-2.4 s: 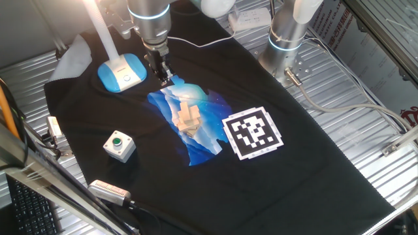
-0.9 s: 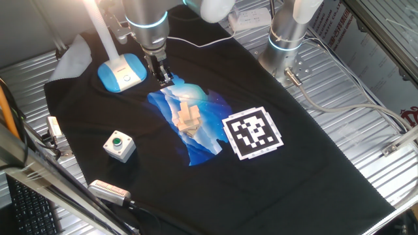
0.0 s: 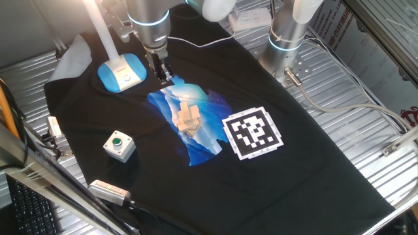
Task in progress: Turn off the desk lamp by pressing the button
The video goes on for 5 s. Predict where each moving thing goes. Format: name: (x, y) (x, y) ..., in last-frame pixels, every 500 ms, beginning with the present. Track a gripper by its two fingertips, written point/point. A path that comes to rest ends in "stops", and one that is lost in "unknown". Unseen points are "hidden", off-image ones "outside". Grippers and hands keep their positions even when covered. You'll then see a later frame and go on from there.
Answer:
gripper: (163, 82)/(163, 82) (156, 82)/(156, 82) (149, 85)/(149, 85) (144, 87)/(144, 87) (138, 87)/(138, 87) (137, 83)/(137, 83) (136, 80)/(136, 80) (134, 80)/(134, 80) (133, 80)/(133, 80) (131, 79)/(131, 79) (129, 79)/(129, 79)

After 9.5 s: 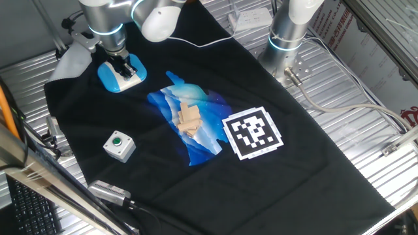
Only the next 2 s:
gripper: (127, 80)/(127, 80) (126, 78)/(126, 78) (126, 76)/(126, 76) (129, 79)/(129, 79) (136, 80)/(136, 80)

